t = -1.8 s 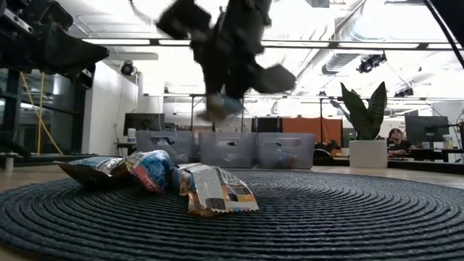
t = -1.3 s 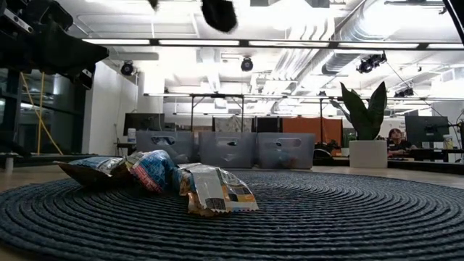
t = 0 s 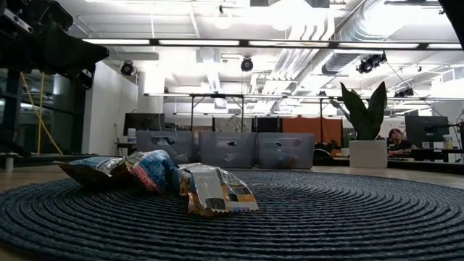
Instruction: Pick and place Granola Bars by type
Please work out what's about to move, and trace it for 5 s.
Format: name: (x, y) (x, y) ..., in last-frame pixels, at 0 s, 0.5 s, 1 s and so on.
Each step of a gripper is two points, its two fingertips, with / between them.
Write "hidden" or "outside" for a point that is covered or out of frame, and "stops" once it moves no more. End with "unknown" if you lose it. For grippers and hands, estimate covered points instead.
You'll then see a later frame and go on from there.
small blue granola bar: hidden hidden (211, 67) (231, 108) (236, 125) (234, 132) (229, 142) (227, 146) stops
right gripper: outside outside (208, 61)/(213, 66) (228, 102)/(233, 106) (231, 120)/(237, 123) (228, 121)/(237, 124) (226, 116)/(233, 121) (213, 86)/(215, 94) (189, 35)/(189, 48) outside outside

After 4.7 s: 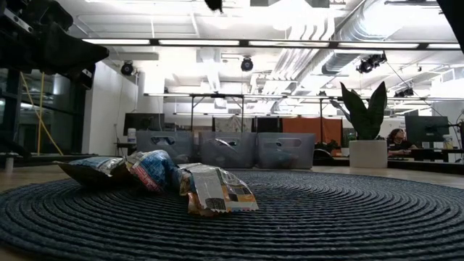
white and orange granola bar: (216, 189) (216, 189) (216, 189) (216, 189) (216, 189) (216, 189) (215, 190) (212, 190) (215, 190) (225, 188) (235, 186)
right gripper: outside outside (127, 0)/(156, 28) (136, 49)/(172, 75) (148, 97)/(199, 124) (155, 118)/(215, 144) (159, 143)/(218, 160) (162, 172)/(218, 178) (169, 190)/(218, 188) (182, 191)/(221, 187) (194, 191)/(223, 186)

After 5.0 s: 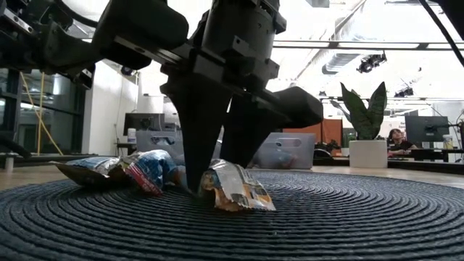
white and orange granola bar: (235, 186) hidden hidden hidden hidden hidden (183, 1) (207, 44) (223, 105) (225, 133) (225, 147)
right gripper: (194, 191)/(223, 186) outside outside outside outside outside outside (211, 47)/(217, 50) (219, 98)/(225, 99) (219, 128)/(226, 130) (220, 144)/(228, 146)

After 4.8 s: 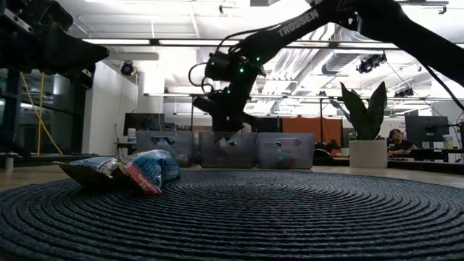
right gripper: (217, 142)/(225, 144) (225, 148)/(233, 149) (219, 146)/(236, 149) (217, 131)/(234, 137) (208, 84)/(220, 94) (196, 44)/(204, 59) outside outside outside (111, 4)/(158, 50) (115, 47)/(165, 87)

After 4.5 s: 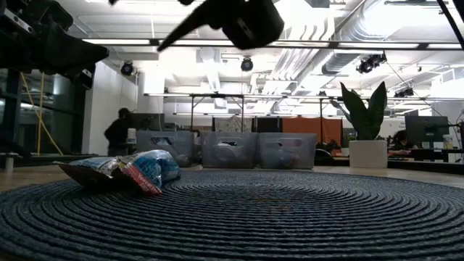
blue and red granola bar: (152, 170) (152, 170) (152, 170) (152, 170) (152, 170) (152, 170) (152, 170) (148, 171) (144, 171) (151, 173) (149, 129)
blue and silver granola bar: (92, 172) (92, 172) (92, 172) (92, 172) (92, 172) (92, 172) (92, 172) (89, 172) (86, 173) (82, 173) (82, 173)
right gripper: (111, 4)/(158, 50) (115, 47)/(165, 87) (119, 91)/(173, 123) (123, 130)/(180, 156) (127, 149)/(186, 173) (128, 156)/(188, 178) (120, 153)/(174, 174) (118, 161)/(166, 180) (118, 173)/(160, 189) (128, 171)/(159, 183) (129, 112)/(160, 128)

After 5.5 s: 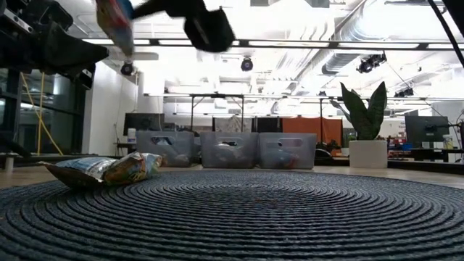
blue and red granola bar: (116, 18) hidden hidden hidden (225, 1) (278, 51) (280, 80) (283, 151) stops
right gripper: (105, 4)/(129, 17) outside outside outside outside (275, 55)/(281, 57) (276, 85)/(283, 87) (275, 107)/(281, 109) (273, 109)/(279, 111) (261, 99)/(267, 102) (231, 72)/(238, 76)

